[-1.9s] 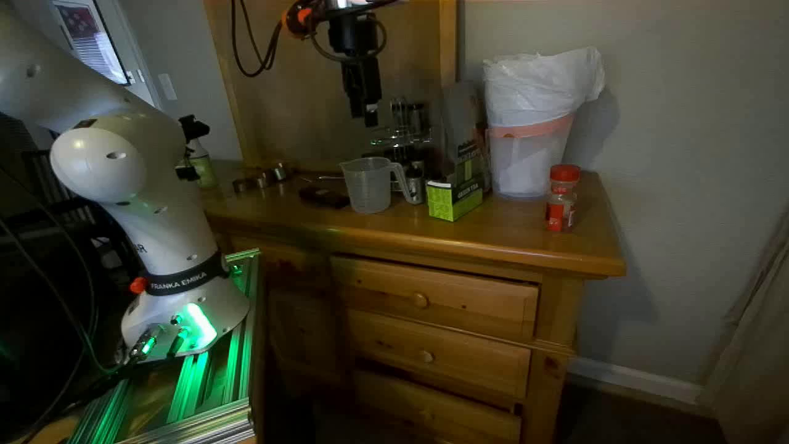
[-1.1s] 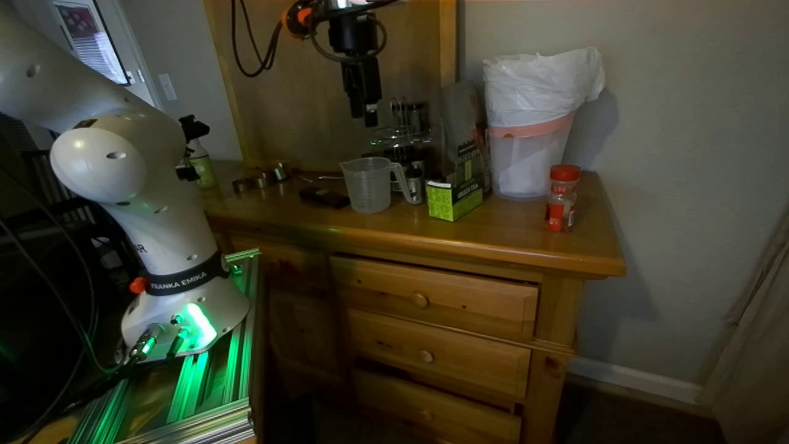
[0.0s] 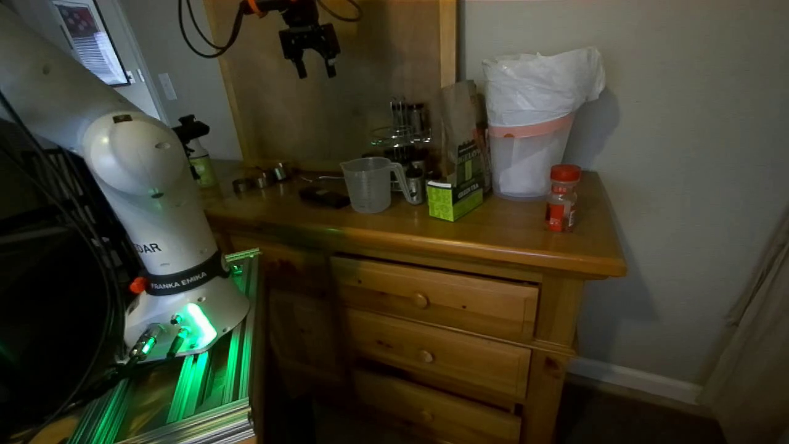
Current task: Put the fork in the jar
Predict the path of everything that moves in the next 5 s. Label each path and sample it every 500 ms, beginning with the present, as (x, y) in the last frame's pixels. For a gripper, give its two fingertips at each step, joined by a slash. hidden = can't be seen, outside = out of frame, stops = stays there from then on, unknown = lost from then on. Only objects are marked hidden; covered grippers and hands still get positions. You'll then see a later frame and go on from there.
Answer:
gripper: (333, 77)/(307, 78) (335, 77)/(308, 78) (313, 90)/(285, 92) (289, 114)/(260, 117) (297, 117)/(268, 122) (310, 133)/(285, 140) (306, 137)/(282, 145) (306, 158)/(284, 166) (312, 165)/(296, 173) (321, 166)/(309, 173) (317, 172)/(308, 178)

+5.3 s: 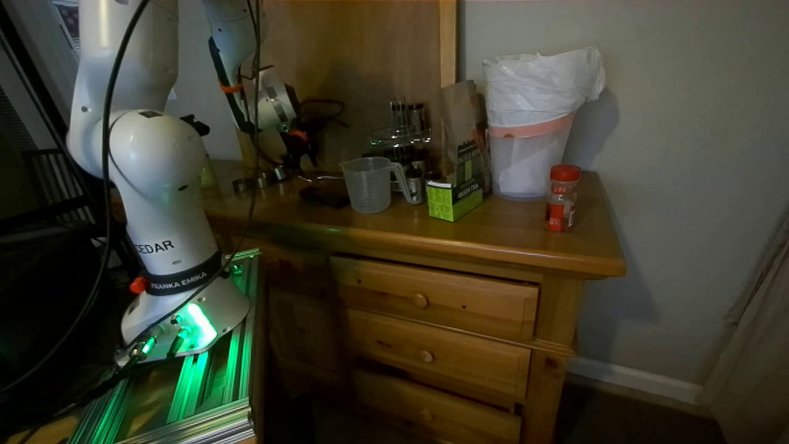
silver fork: (324, 179) (324, 179) (324, 179) (324, 179) (324, 179) (324, 179) (324, 179) (323, 178) (315, 175) (307, 171) (298, 163)
gripper: (315, 166)/(303, 175) (312, 169)/(300, 179) (315, 168)/(302, 179) (320, 173)/(312, 183) (319, 170)/(315, 176) (325, 173)/(322, 178) (323, 176)/(320, 179) (319, 177)/(318, 179) (313, 173)/(312, 174) (307, 167)/(306, 168) (286, 156)/(284, 157)

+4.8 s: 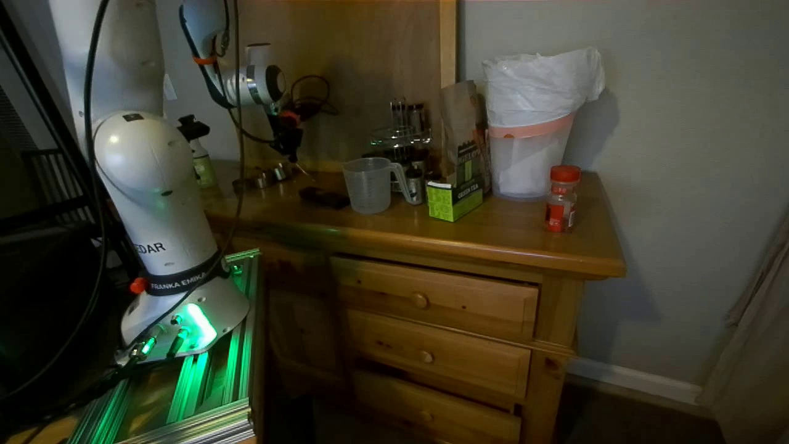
silver fork: (302, 169) (293, 155) (286, 142) (296, 132) (305, 123) (313, 117) (339, 120) (357, 128) (367, 138) (368, 148) (367, 159)
gripper: (295, 161)/(294, 162) (280, 146)/(278, 147) (278, 130)/(276, 132) (291, 120)/(288, 121) (300, 109)/(298, 110) (310, 101)/(308, 102) (336, 106)/(334, 107) (363, 111)/(360, 111) (366, 124)/(363, 124) (368, 133)/(366, 133) (368, 146)/(366, 147)

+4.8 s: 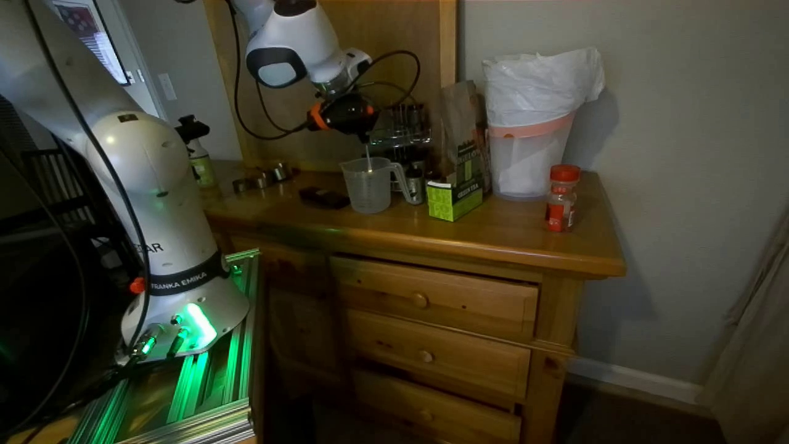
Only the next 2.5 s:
silver fork: (367, 154) (367, 167) (367, 180) stops
gripper: (367, 140)/(365, 141) (370, 157)/(368, 157) (369, 171)/(366, 172) (380, 164)/(360, 169) (385, 136)/(365, 142) (377, 133)/(359, 139)

